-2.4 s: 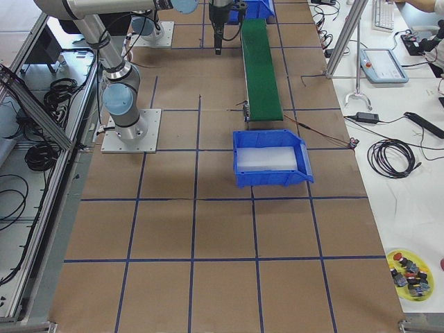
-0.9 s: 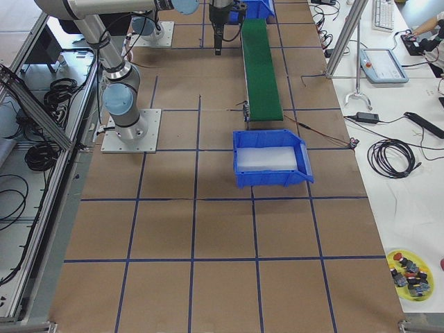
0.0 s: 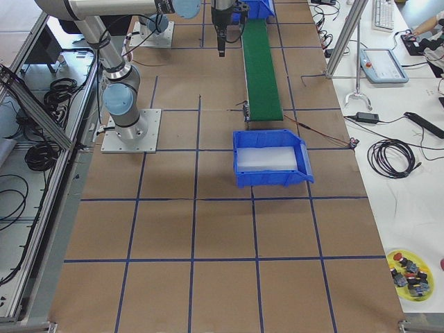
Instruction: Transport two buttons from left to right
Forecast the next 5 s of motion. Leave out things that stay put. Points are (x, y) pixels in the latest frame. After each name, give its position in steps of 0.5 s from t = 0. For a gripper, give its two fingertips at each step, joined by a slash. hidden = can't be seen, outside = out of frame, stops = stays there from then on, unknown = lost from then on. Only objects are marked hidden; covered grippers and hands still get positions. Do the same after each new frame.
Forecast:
robot's left gripper: outside outside outside outside/(243, 3) (239, 3)/(239, 10) (236, 6)/(238, 12) (237, 7)/(238, 11) (238, 5)/(239, 8) outside outside outside

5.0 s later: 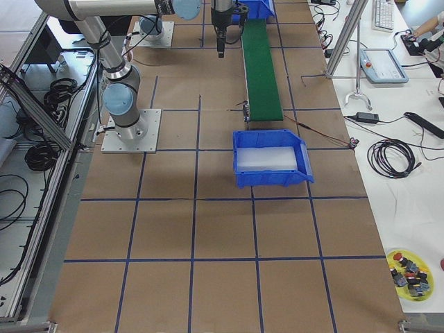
yellow-capped push button: hidden hidden (256, 18) (254, 24) (254, 26) (254, 28) (254, 30) (255, 32) (255, 34) (256, 37) (256, 39)
robot's left gripper: outside (259, 6)/(259, 10) (255, 18)/(256, 22) (253, 22)/(254, 26) (255, 14)/(258, 22) outside outside outside outside outside outside/(258, 5)

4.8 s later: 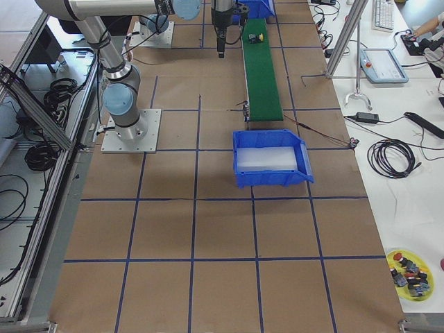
yellow-capped push button: (256, 38) (256, 40) (256, 43) (257, 45) (257, 47) (257, 50) (258, 52) (258, 55) (259, 57) (259, 60) (260, 62)
robot's left gripper: outside/(258, 2) (257, 2)/(257, 9) (257, 4)/(257, 11) (257, 7)/(257, 10) (257, 5)/(257, 7) outside outside outside outside/(259, 0) (256, 10)/(257, 12) (259, 17)/(259, 20)
robot's right gripper: (223, 44)/(221, 58) (223, 44)/(221, 58) (223, 44)/(222, 58) (223, 44)/(221, 57) (223, 44)/(221, 57) (223, 44)/(221, 57) (223, 44)/(221, 58) (221, 47)/(220, 61) (226, 48)/(225, 62) (242, 57)/(241, 71) (249, 66)/(248, 80)

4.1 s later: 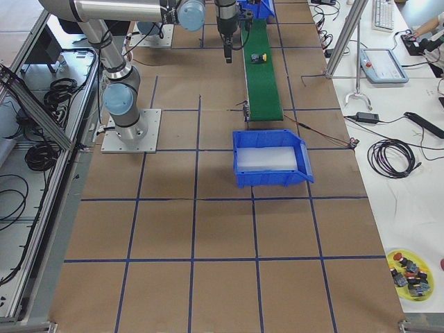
yellow-capped push button: (259, 58) (259, 60) (260, 63) (260, 66) (261, 69) (261, 71) (262, 74) (262, 77) (263, 80) (263, 83) (264, 86)
robot's left gripper: (257, 1)/(258, 4) (256, 12)/(257, 14) (259, 19)/(259, 21) (259, 17)/(259, 20) (256, 18)/(257, 22) (259, 6)/(261, 14) outside outside outside outside outside
robot's right gripper: (230, 49)/(229, 63) (244, 59)/(244, 73) (249, 68)/(249, 82) (252, 72)/(251, 86) (252, 74)/(251, 88) (251, 75)/(251, 89) (252, 77)/(251, 90) (260, 77)/(259, 90) (267, 75)/(265, 89) (264, 75)/(263, 89) (262, 83)/(261, 95)

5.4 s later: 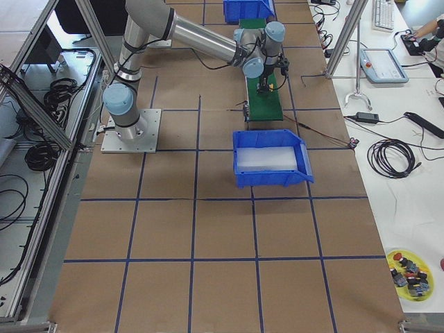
yellow-capped push button: (265, 87) (271, 84) (274, 88) (269, 110) (265, 132) (260, 151) (258, 155) (256, 159) stops
red-capped push button: hidden hidden hidden hidden hidden (257, 49) (258, 52) (258, 54) (258, 57) (259, 60) (259, 63)
robot's right gripper: (260, 87)/(260, 93) (267, 80)/(268, 86) (270, 83)/(271, 90) (266, 125)/(268, 133) (263, 142)/(265, 150) (255, 151)/(257, 159) (252, 156)/(254, 164) (251, 157)/(252, 165) (252, 153)/(255, 167) (259, 143)/(263, 160) (269, 110)/(273, 127)

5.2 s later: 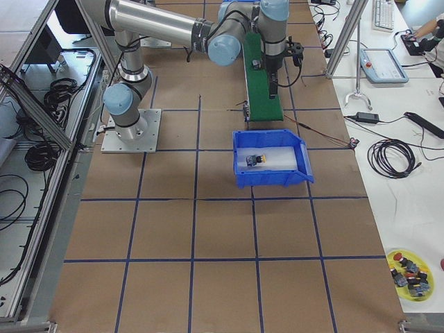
red-capped push button: (259, 64) (260, 66) (261, 69) (261, 71) (261, 74) (261, 77) (262, 80) (263, 82) (264, 82) stops
robot's right gripper: (271, 84)/(273, 100) (263, 56)/(265, 70) (261, 58)/(262, 72) (260, 69)/(262, 83) (262, 70)/(263, 84) (265, 69)/(266, 83) (264, 72)/(265, 85) (263, 76)/(263, 89) (261, 80)/(262, 91) (260, 86)/(261, 91) (264, 85)/(265, 90)

